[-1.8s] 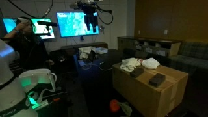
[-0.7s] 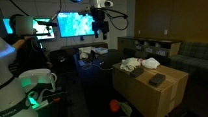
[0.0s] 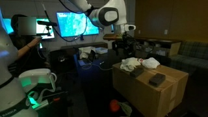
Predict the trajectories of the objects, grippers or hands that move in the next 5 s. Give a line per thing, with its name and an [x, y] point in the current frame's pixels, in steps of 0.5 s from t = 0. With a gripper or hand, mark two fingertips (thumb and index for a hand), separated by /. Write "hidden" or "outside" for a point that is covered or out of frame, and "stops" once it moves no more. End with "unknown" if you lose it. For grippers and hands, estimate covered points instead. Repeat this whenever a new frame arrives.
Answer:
dark grey block: [157, 80] [157, 80] [157, 80] [157, 80] [157, 80] [158, 81] [159, 80] [159, 79] [160, 87] [154, 102] hidden
hand on the left: [39, 38]/[42, 39] [41, 45]/[44, 46] [44, 47]/[47, 48] [44, 47]/[47, 48] [43, 50]/[47, 52] [43, 50]/[46, 52] [38, 46]/[42, 47] [28, 46]/[31, 48] outside outside [22, 65]/[26, 67]
gripper: [129, 58]/[118, 56] [143, 66]/[130, 64] [152, 75]/[139, 72] [162, 78]/[148, 75] [168, 80]/[153, 77] [171, 86]/[155, 81] [167, 83]/[157, 80] [166, 80]/[157, 78] [169, 90]/[159, 86] [166, 105]/[156, 98] outside/[143, 111]

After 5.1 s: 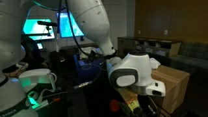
hand on the left: [22, 65]/[26, 67] [19, 70]/[23, 71] [16, 71]/[20, 72] outside outside outside outside outside outside outside outside
gripper: outside/[142, 112] outside outside outside outside outside outside outside outside outside outside

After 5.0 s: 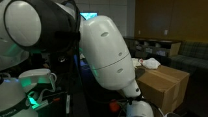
long dark grey block: hidden hidden hidden [174, 101] [164, 80] [161, 73] [162, 73] [163, 74] [163, 75] stops
hand on the left: outside outside outside [25, 40]/[27, 41] [36, 42]/[39, 43] [47, 45]/[50, 46] [48, 46]/[51, 47] [46, 45]/[50, 47] [44, 45]/[47, 46] [40, 45]/[44, 46] [37, 45]/[40, 46]
gripper: outside outside outside [177, 115]/[169, 107] [168, 84]/[162, 80] [163, 75]/[158, 73] [169, 78]/[164, 77] [168, 77]/[162, 75] [169, 75]/[158, 73] [164, 68]/[153, 67] [148, 69]/[138, 67]

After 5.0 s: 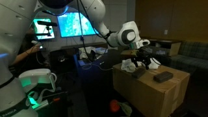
dark grey block: [138, 73] [137, 73] [137, 73] [136, 73] [132, 75] [129, 76] [125, 88] hidden hidden hidden hidden
hand on the left: [37, 45]/[40, 46] [38, 46]/[42, 47] [40, 47]/[43, 48] [41, 47]/[44, 48] outside outside outside [11, 68]/[14, 69] [9, 72]/[13, 73] [10, 72]/[14, 73] [14, 68]/[18, 70]
gripper: [148, 69]/[138, 67] [146, 76]/[136, 73] [145, 77]/[134, 74] [139, 76]/[132, 74] [138, 76]/[131, 74] [135, 76]/[128, 74] [124, 89]/[119, 85] outside/[113, 112] outside outside outside

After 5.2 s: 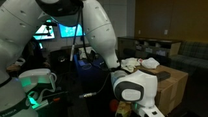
brown plush animal: hidden hidden hidden hidden hidden hidden hidden hidden [131, 81] [136, 68] [141, 62]
hand on the left: [16, 65]/[20, 67] [15, 68]/[20, 69] [16, 71]/[20, 73] [17, 73]/[20, 75] [17, 72]/[20, 74] [17, 69]/[21, 71] [20, 60]/[24, 61] [24, 49]/[28, 50] [28, 38]/[31, 39] [39, 40]/[42, 41] [46, 41]/[49, 43]
hand on the right: [46, 62]/[47, 65] [46, 62]/[47, 65] [46, 62]/[47, 65] [46, 62]/[47, 65] [46, 62]/[47, 65] [46, 63]/[47, 66] [46, 63]/[48, 66] [48, 63]/[50, 66] [49, 63]/[51, 66] stops
gripper: outside outside/[126, 116] outside/[120, 116] outside outside outside outside [121, 103]/[121, 102] [128, 79]/[127, 78] [133, 63]/[132, 63] [138, 61]/[137, 61]

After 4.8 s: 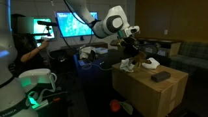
brown plush animal: [139, 60] [143, 66] [146, 72] stops
white and red plush toy: [150, 63] [150, 63] [151, 63] [151, 63] [151, 63] [151, 63] [151, 63] [151, 63] [153, 60] [154, 58] [155, 50]
hand on the left: [46, 41]/[49, 43] [46, 41]/[49, 43] [46, 41]/[50, 43] [52, 38]/[55, 40] [58, 36]/[61, 38] [61, 41]/[64, 42] [63, 44]/[66, 46] [64, 46]/[67, 48] outside outside outside
hand on the right: [50, 63]/[52, 66] [50, 63]/[52, 65] [51, 62]/[53, 65] [53, 62]/[55, 64] [55, 61]/[57, 63] [55, 61]/[57, 63] [56, 61]/[58, 63] [56, 61]/[58, 63] stops
gripper: [136, 60]/[135, 59] [140, 67]/[139, 67] [145, 71]/[143, 71] [149, 64]/[141, 63] [151, 51]/[140, 51] [152, 55]/[142, 54] [155, 61]/[145, 60] [155, 66]/[145, 65] [153, 68]/[148, 67] [153, 65]/[152, 65] [155, 54]/[155, 53]

